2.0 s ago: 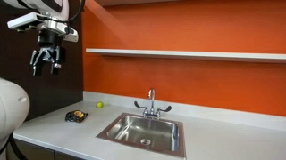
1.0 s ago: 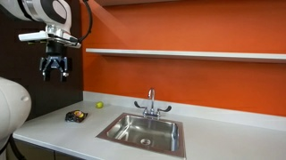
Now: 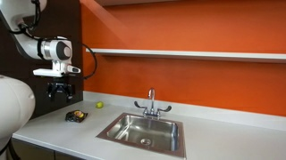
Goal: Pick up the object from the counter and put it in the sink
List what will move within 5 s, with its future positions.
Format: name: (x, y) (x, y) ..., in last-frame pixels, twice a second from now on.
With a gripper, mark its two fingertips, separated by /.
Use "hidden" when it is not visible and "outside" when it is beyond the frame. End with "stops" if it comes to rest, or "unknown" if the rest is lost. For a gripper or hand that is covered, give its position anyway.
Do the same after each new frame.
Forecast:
black snack bag: (76, 116) (76, 116) (76, 116) (76, 116) (76, 116) (77, 116) (77, 116) (77, 116) (77, 113) (77, 106) (81, 100)
gripper: (69, 102)/(54, 101) (70, 111)/(56, 111) (75, 113)/(62, 112) (78, 113)/(65, 113) (80, 113)/(68, 112) (81, 113)/(69, 113) (80, 115)/(73, 114) (78, 113)/(78, 113) (78, 112)/(78, 112) (77, 103)/(77, 103) (80, 98)/(80, 98)

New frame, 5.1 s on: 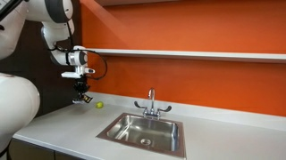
black snack bag: (83, 99) (94, 98) (104, 101) (111, 105) (113, 106) (115, 108) (120, 113) (129, 119) (132, 126) (133, 132) (135, 137)
gripper: (83, 98)/(82, 98) (95, 97)/(94, 97) (105, 99)/(105, 99) (113, 104)/(113, 104) (113, 104)/(113, 104) (113, 105)/(113, 105) (121, 111)/(120, 111) (129, 118)/(129, 117) (132, 124)/(132, 124) (135, 130)/(135, 129) (134, 136)/(134, 136)

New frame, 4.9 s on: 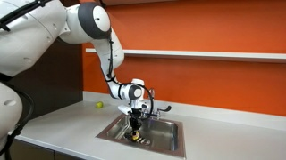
gripper: (135, 135)/(134, 135) (134, 139)/(134, 139) (136, 139)/(133, 137) (138, 133)/(131, 128) (136, 125)/(125, 122) (125, 124)/(113, 121) (110, 125)/(97, 122) (102, 124)/(88, 121) stops

